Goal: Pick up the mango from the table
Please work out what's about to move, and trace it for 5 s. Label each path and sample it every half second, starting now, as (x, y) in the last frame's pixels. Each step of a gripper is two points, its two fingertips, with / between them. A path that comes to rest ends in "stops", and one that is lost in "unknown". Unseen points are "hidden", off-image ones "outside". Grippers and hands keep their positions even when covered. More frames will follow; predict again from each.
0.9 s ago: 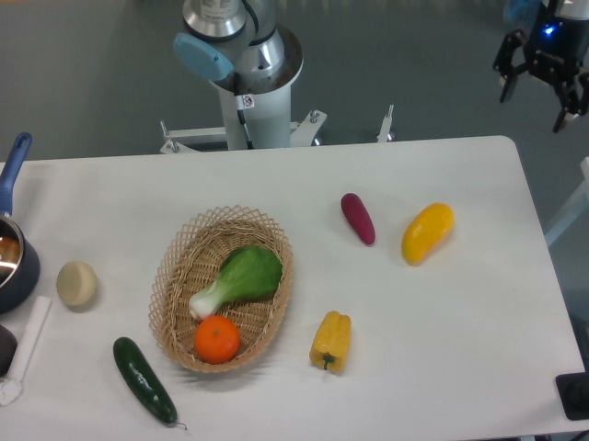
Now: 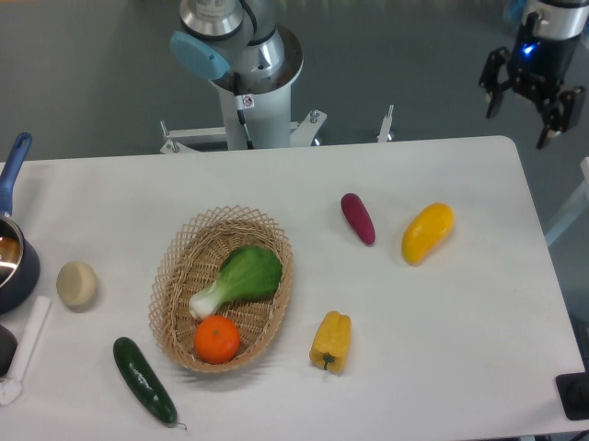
gripper: (542, 142)/(495, 115) (502, 168)/(457, 141) (468, 202)/(423, 175) (467, 218)/(423, 194) (462, 222)/(423, 195) (462, 225)/(424, 198) (456, 222)/(420, 194) (454, 225)/(418, 197) (449, 227)/(414, 199) (448, 228)/(414, 200) (444, 225)/(419, 206)

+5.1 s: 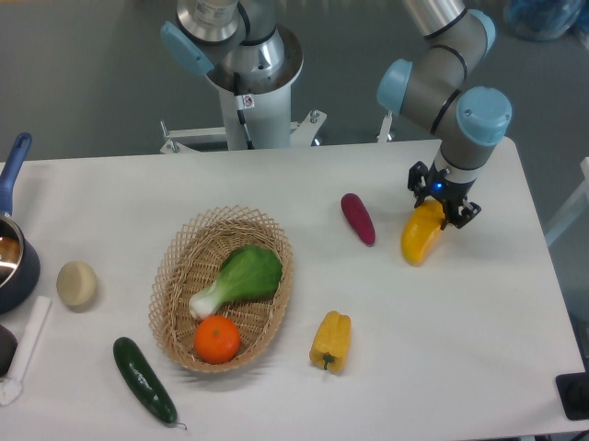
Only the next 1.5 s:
yellow mango: (422, 232) (429, 235) (442, 245) (431, 250)
gripper: (442, 225)/(421, 207) (442, 223)/(426, 210) (467, 239)/(445, 228) (443, 235)/(414, 227)

